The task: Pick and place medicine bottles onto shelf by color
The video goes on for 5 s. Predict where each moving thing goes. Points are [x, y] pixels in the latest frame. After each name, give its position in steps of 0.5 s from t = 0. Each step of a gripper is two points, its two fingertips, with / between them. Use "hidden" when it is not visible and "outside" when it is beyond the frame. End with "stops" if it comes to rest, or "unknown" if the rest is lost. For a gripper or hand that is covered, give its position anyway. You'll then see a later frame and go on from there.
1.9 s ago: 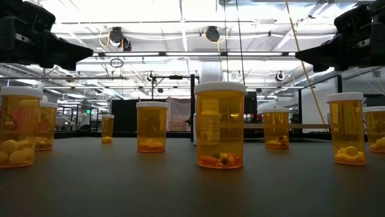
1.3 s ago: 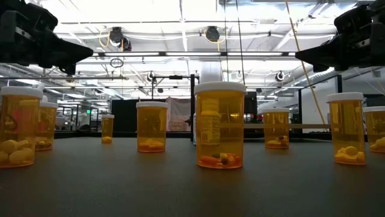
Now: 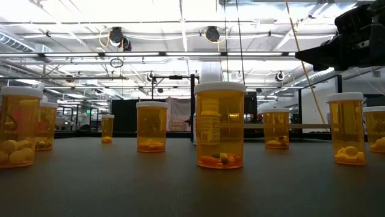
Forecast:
left gripper: outside outside [117, 1]/[115, 0] [124, 2]/[122, 2] [126, 8]/[124, 8] [125, 12]/[122, 13] [125, 16]/[122, 17] [125, 42]/[123, 43] [107, 81]/[113, 81] [104, 102]/[111, 102] [105, 116]/[111, 116]
right gripper: [295, 55]/[297, 54] [295, 56]/[297, 55] [294, 57]/[296, 56] [291, 45]/[293, 44] [281, 31]/[283, 33] [275, 33]/[277, 35] [270, 33]/[272, 35] [270, 38]/[273, 40] [271, 39]/[273, 41] [271, 43]/[274, 46] [271, 48]/[274, 50]

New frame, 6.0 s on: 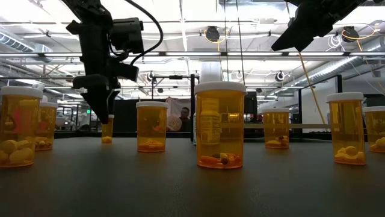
small amber pill bottle with white cap: [107, 129] [106, 128] [122, 105] [149, 52] [175, 34] [210, 39] [213, 40] [216, 37] [220, 28] [236, 16] [253, 5]
left gripper: [105, 124]/[111, 122] [106, 124]/[109, 122] [121, 96]/[125, 96] [147, 46]/[150, 46] [171, 28]/[173, 28] [205, 33]/[207, 31] [209, 34]/[211, 32] [207, 29]/[210, 26] [200, 15]/[204, 8] [215, 6]/[216, 2] [234, 0]/[231, 0]
right gripper: [271, 48]/[274, 50] [271, 48]/[274, 50] [271, 48]/[274, 50] [264, 40]/[266, 42] [240, 21]/[242, 24] [218, 38]/[223, 46] [212, 47]/[215, 53] [210, 50]/[212, 55] [215, 43]/[216, 48] [231, 24]/[231, 31] [247, 7]/[245, 15]

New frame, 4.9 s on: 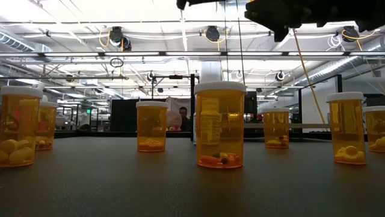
left gripper: [232, 0]/[229, 0] [245, 1]/[241, 0] [255, 7]/[250, 0] [258, 6]/[253, 1] [261, 4]/[256, 2] [263, 3]/[259, 3] [264, 2]/[259, 2] [265, 1]/[260, 2] [265, 3]/[260, 4] stops
right gripper: [246, 7]/[245, 15] [250, 7]/[248, 16] [250, 8]/[247, 17] [249, 9]/[247, 18] [249, 10]/[247, 18] [248, 10]/[246, 18] [247, 11]/[245, 19] [247, 11]/[244, 19] [247, 14]/[244, 21] [247, 16]/[244, 23] [248, 18]/[245, 25]

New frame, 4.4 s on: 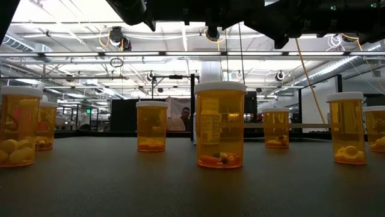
small amber pill bottle with white cap: [256, 10] [255, 11] [253, 8] [251, 5] [249, 5] [247, 16] [244, 27] [242, 35] [241, 40] stops
left gripper: [265, 4]/[260, 5] [265, 5]/[260, 7] [262, 3]/[258, 5] [259, 2]/[255, 3] [256, 2]/[252, 4] [254, 14]/[250, 16] [251, 27]/[248, 28] [249, 35]/[245, 36] [247, 41]/[244, 41] stops
right gripper: [247, 15]/[244, 22] [247, 19]/[244, 27] [250, 12]/[249, 17] [252, 6]/[255, 8] [254, 0]/[259, 0] [252, 0]/[253, 2] [250, 0]/[247, 4] [245, 12]/[247, 15] [242, 25]/[248, 27] stops

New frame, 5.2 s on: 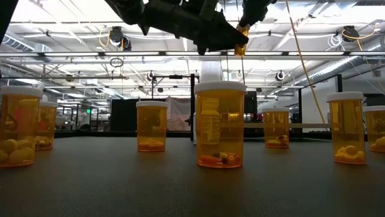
small amber pill bottle with white cap: [241, 40] [242, 42] [254, 55] [265, 71] [279, 81] [283, 95] [284, 101] [283, 105] [284, 111] [285, 114] [283, 115]
left gripper: [248, 40]/[245, 40] [249, 40]/[244, 43] [245, 34]/[236, 46] [224, 39]/[220, 48] [220, 39]/[218, 47] [222, 35]/[220, 44] stops
right gripper: [242, 26]/[247, 27] [245, 30]/[249, 31] [254, 43]/[257, 43] [264, 63]/[267, 62] [276, 75]/[280, 75] [280, 89]/[284, 88] [280, 95]/[285, 94] [280, 99]/[285, 98] [281, 104]/[285, 104] [281, 106]/[285, 106] [280, 107]/[285, 107]

